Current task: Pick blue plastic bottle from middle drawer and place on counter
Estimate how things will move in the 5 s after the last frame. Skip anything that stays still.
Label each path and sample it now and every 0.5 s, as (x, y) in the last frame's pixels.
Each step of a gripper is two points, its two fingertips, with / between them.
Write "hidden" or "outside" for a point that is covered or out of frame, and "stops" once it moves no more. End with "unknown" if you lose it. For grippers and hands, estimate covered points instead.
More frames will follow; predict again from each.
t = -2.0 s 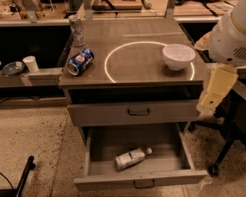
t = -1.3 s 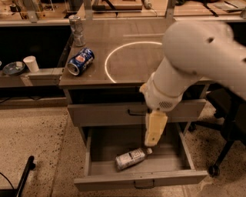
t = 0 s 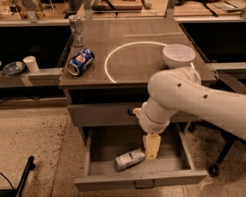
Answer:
robot gripper: (150, 159)/(134, 112) (154, 160)/(131, 115) (148, 164)/(125, 122) (139, 169)/(120, 131) (136, 174)/(118, 138) (137, 178)/(120, 142) (138, 176)/(122, 144) (139, 174)/(124, 146) (140, 174)/(125, 144) (140, 173)/(125, 145) (139, 172)/(125, 146)

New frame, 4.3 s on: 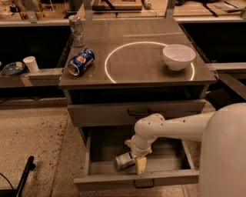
robot gripper: (140, 174)/(125, 143) (139, 173)/(125, 146) (139, 172)/(126, 146) (139, 170)/(126, 145) (140, 170)/(126, 143) (140, 169)/(128, 145) (136, 163)/(130, 149) (136, 163)/(129, 147) (135, 163)/(128, 148) stops

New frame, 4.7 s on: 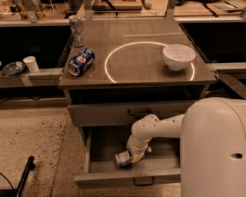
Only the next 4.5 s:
clear plastic bottle: (132, 156) (132, 157) (136, 152) (143, 141) (153, 121) (148, 101) (142, 81) (136, 63) (134, 55) (133, 53)
robot gripper: (133, 162)/(128, 149) (134, 163)/(129, 149) (138, 159)/(133, 144) (145, 149)/(140, 132) (155, 129)/(149, 112) (150, 107)/(143, 91) (145, 85)/(138, 70) (139, 66)/(132, 51) (134, 58)/(130, 45) (131, 56)/(130, 43)

